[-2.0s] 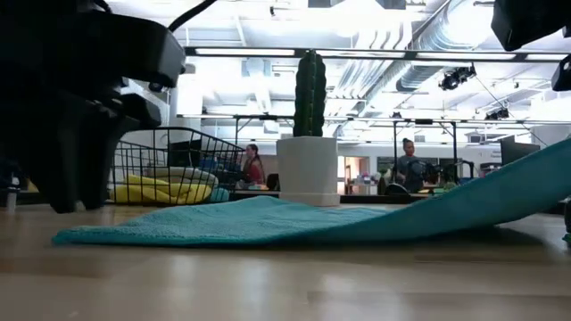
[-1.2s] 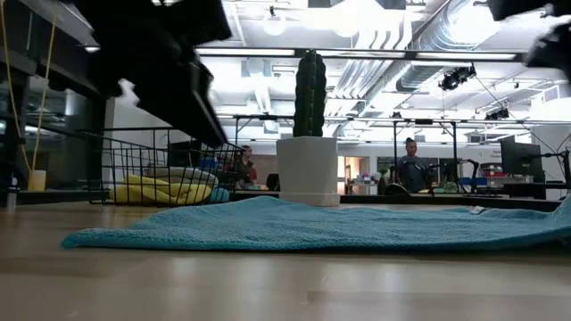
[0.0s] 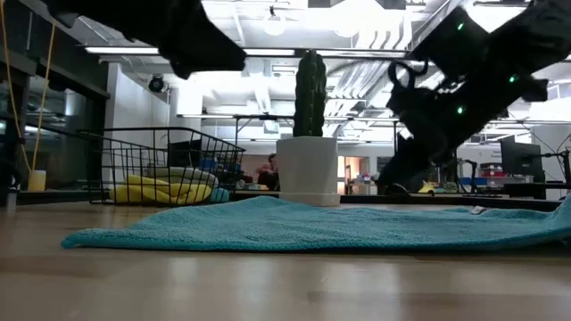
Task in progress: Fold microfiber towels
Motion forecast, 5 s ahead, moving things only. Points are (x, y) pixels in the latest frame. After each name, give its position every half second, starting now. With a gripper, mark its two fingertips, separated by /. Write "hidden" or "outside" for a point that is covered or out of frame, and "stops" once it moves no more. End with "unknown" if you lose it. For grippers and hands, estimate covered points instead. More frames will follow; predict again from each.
teal microfiber towel: (335, 225) (335, 225) (326, 223) (317, 221) (312, 220) stops
robot's left gripper: (247, 51)/(249, 41) (233, 36)/(234, 24) (232, 36)/(233, 25) (232, 37)/(233, 27) (225, 36)/(227, 24) (223, 86)/(226, 83) (247, 122)/(249, 123) (205, 108)/(205, 108) (133, 72)/(133, 72) (160, 137)/(160, 137) (167, 147)/(167, 147)
robot's right gripper: (377, 184)/(379, 185) (306, 196)/(306, 196) (255, 215)/(255, 215) (246, 187)/(246, 187) (341, 179)/(341, 179) (349, 161)/(349, 161) (343, 157)/(343, 157) (331, 158)/(331, 158) (272, 148)/(279, 155) (265, 164)/(279, 174) (276, 181)/(290, 189)

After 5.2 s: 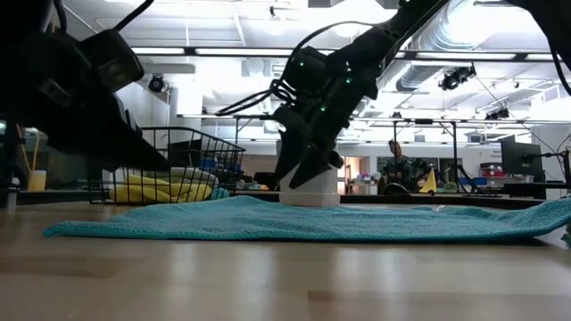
robot's left gripper: (167, 148)/(167, 148) (163, 162)/(163, 162) (162, 205)/(162, 205) (158, 211)/(158, 211) stops
robot's right gripper: (277, 181)/(291, 189) (254, 190)/(268, 201) (239, 188)/(254, 201) (227, 191)/(240, 208) (224, 187)/(231, 196) (270, 200)/(270, 200) (297, 215)/(297, 215) (307, 216)/(306, 215) (304, 127)/(292, 133) (352, 156)/(339, 149) (343, 133)/(343, 139)

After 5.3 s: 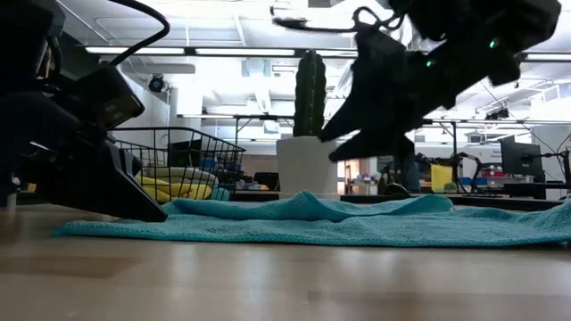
teal microfiber towel: (321, 222) (321, 222) (321, 222) (321, 222) (321, 222) (321, 222) (312, 207) (303, 205) (306, 213) (315, 218) (321, 223)
robot's right gripper: (321, 139)/(330, 158) (294, 182)/(308, 200) (289, 185)/(305, 205) (287, 184)/(304, 203) (296, 194)/(306, 204) (296, 193)/(301, 199) (247, 134)/(247, 135) (254, 131)/(254, 131) (250, 134)/(250, 134) (246, 129)/(255, 134) (326, 129)/(331, 133)

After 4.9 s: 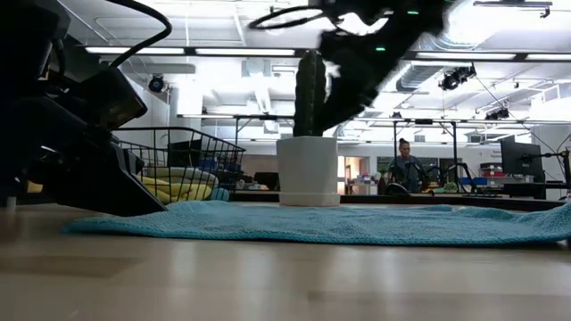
teal microfiber towel: (321, 223) (320, 223) (311, 222) stops
robot's left gripper: (160, 207)/(160, 207) (164, 203)/(164, 203) (143, 182)/(143, 182) (154, 112)/(154, 112) (60, 122)/(50, 121) (60, 201)/(9, 212) (62, 185)/(16, 188) (70, 187)/(25, 187) (59, 213)/(12, 219) (54, 212)/(28, 215) (43, 213)/(41, 214)
robot's right gripper: (315, 130)/(320, 132) (339, 100)/(340, 112) (338, 98)/(340, 111) (338, 97)/(339, 109) (337, 95)/(339, 108) (337, 95)/(339, 108) (336, 94)/(338, 107) (337, 96)/(339, 108) (335, 79)/(335, 95) (432, 74)/(411, 99) outside/(532, 165)

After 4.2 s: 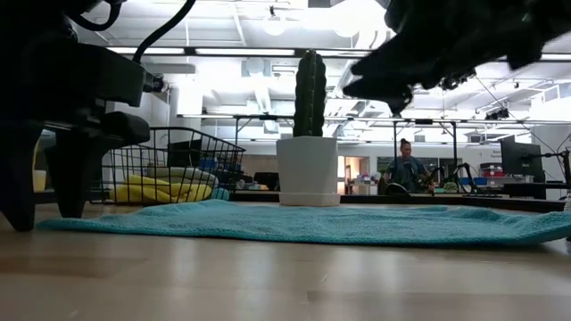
teal microfiber towel: (310, 222) (312, 223) (314, 223) (314, 223) (317, 224) (321, 225) (321, 225) (318, 225) (317, 226) (317, 226) (310, 226)
robot's left gripper: (61, 211)/(16, 217) (47, 213)/(34, 214) (42, 214)/(41, 214) (39, 214)/(39, 214) (41, 214)/(40, 214) (40, 214)/(40, 214) (38, 214)/(38, 214) (26, 215)/(26, 215) (19, 215)/(19, 215) (19, 215)/(19, 215) (14, 216)/(14, 216)
robot's right gripper: (350, 69)/(342, 89) (504, 70)/(467, 104) outside/(550, 194) outside outside outside outside outside outside outside outside

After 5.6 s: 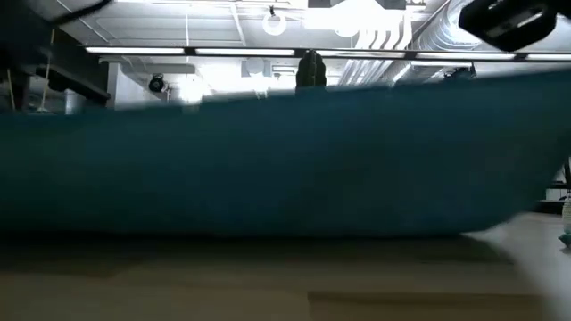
teal microfiber towel: (287, 174) (281, 189) (274, 204) (263, 205) (259, 203) (255, 204) (252, 209) (248, 213) stops
robot's left gripper: outside outside (60, 142)/(60, 142) (72, 157)/(72, 157) (91, 152)/(91, 152) (95, 151)/(95, 151) (94, 149)/(94, 151) (98, 141)/(99, 146) (118, 131)/(118, 135) (185, 80)/(176, 64) (123, 125)/(100, 122)
robot's right gripper: outside (510, 107)/(510, 107) (439, 134)/(439, 134) (414, 142)/(414, 142) (416, 144)/(416, 144) (410, 143)/(410, 143) (406, 143)/(406, 143) (403, 142)/(403, 142) (391, 141)/(396, 136) (457, 186)/(455, 177) (420, 118)/(413, 130)

